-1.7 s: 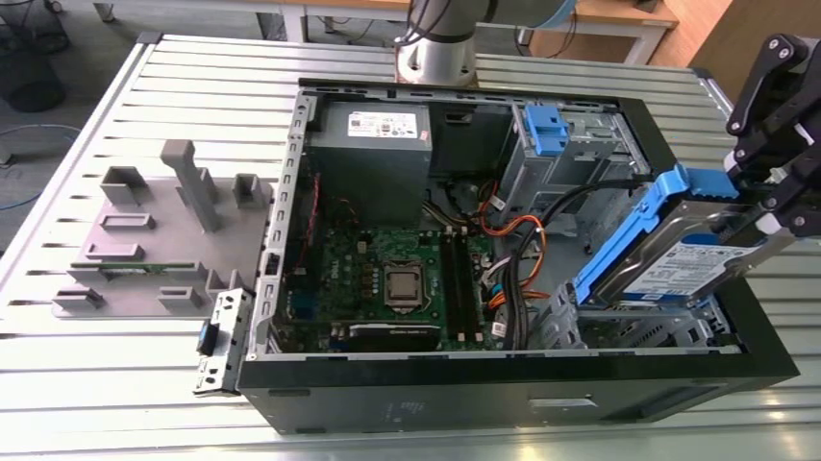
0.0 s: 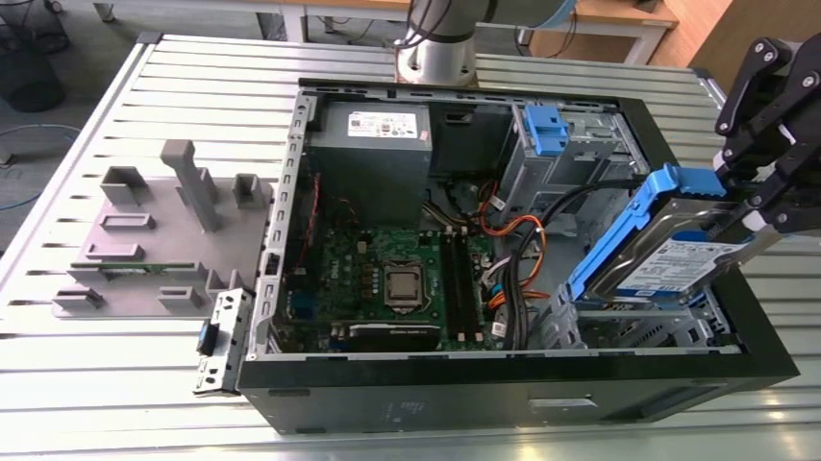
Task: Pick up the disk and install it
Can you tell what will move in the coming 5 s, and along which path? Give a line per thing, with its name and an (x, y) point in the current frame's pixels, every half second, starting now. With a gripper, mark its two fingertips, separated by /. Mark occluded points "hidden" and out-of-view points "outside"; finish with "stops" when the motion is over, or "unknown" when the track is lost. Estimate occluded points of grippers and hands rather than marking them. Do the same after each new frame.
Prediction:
hard disk in blue caddy: (668, 241) (668, 242) (664, 247) (657, 254) (652, 261) (646, 269) (640, 276) (633, 284) (627, 292) (620, 299) (613, 307)
black two-finger gripper: (717, 238)/(706, 220) (717, 239)/(706, 221) (712, 244)/(700, 226) (703, 252)/(691, 234) (696, 258)/(685, 240) (688, 265)/(678, 247) (680, 271)/(670, 254) (675, 275)/(664, 253) (671, 279)/(658, 252) (668, 282)/(652, 250) (664, 285)/(646, 248)

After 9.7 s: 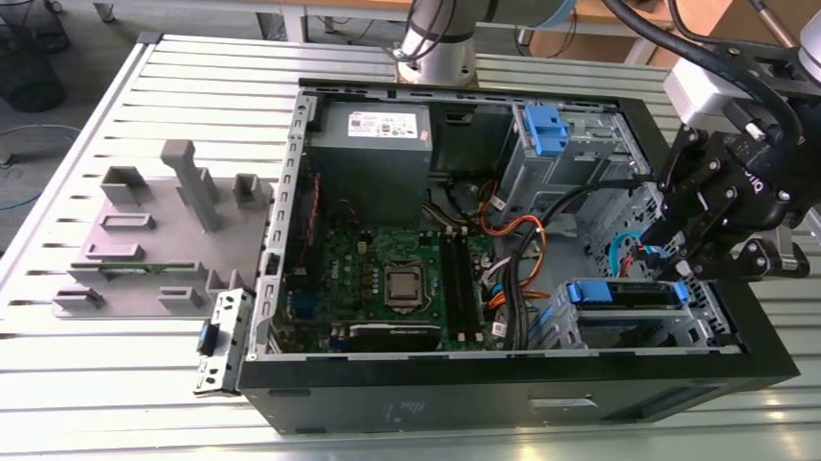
black two-finger gripper: (655, 279)/(639, 241) (655, 283)/(640, 243) (657, 287)/(642, 247) (657, 289)/(642, 249) (655, 291)/(640, 251) (653, 285)/(642, 259) (650, 279)/(644, 266) stops

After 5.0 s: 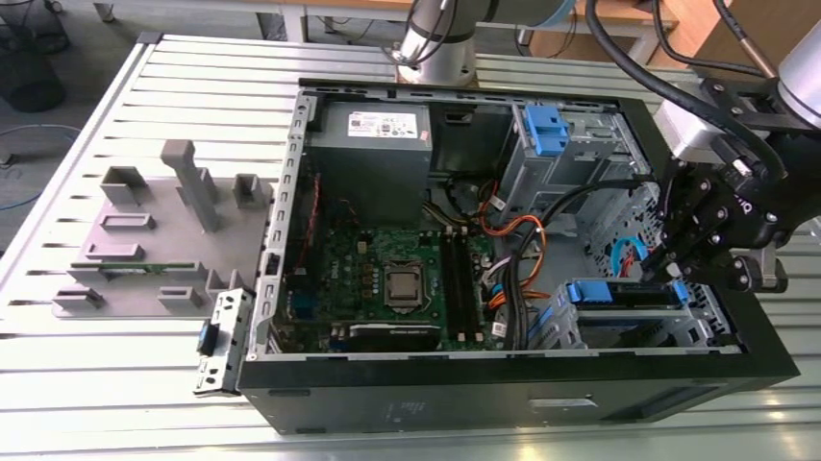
black two-finger gripper: (645, 279)/(640, 269) (641, 280)/(636, 270) (636, 282)/(631, 271) (635, 282)/(631, 272) (634, 283)/(630, 273) stops

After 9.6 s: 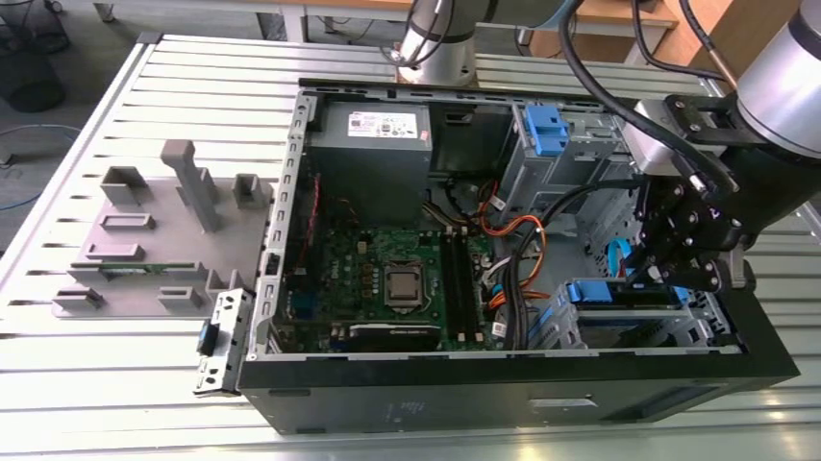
black two-finger gripper: (630, 283)/(625, 269) (634, 279)/(629, 265) (638, 275)/(633, 261) (640, 272)/(635, 258) (642, 270)/(636, 256) (643, 269)/(637, 255) (644, 268)/(637, 254) (645, 268)/(638, 254) (646, 268)/(640, 254) (652, 269)/(646, 255) (658, 270)/(652, 256)

